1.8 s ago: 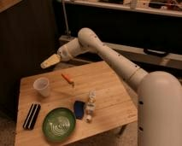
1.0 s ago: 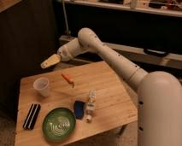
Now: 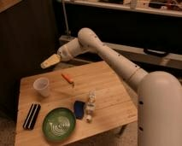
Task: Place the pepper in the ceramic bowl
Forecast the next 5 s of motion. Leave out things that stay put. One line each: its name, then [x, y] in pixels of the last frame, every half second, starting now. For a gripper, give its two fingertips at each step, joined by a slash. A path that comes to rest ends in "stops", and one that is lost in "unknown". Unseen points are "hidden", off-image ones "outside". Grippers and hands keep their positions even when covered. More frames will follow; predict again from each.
robot's right gripper: [54, 62]/[44, 69] [54, 62]/[44, 69] [62, 56]/[50, 65] [74, 56]/[62, 67] [71, 66]/[59, 78] [71, 69]/[59, 80] [71, 70]/[59, 79] [71, 72]/[60, 82] [72, 73]/[61, 83] [75, 74]/[63, 83] [75, 74]/[63, 83]

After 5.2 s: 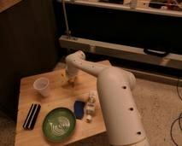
orange pepper: [68, 79] [68, 79] [66, 75] [63, 70] [65, 74] [54, 89] [51, 105] [50, 111] [49, 111] [50, 119] [53, 123]
robot's right gripper: [74, 75]/[63, 84] [72, 78]/[64, 84] [68, 80]/[66, 82] [66, 72]/[64, 74] [69, 77]/[67, 79] [60, 93]/[57, 95] [59, 112]/[56, 115] [59, 114]/[56, 117] [58, 114]/[55, 117] [56, 121]/[54, 124] [60, 126]/[53, 134]

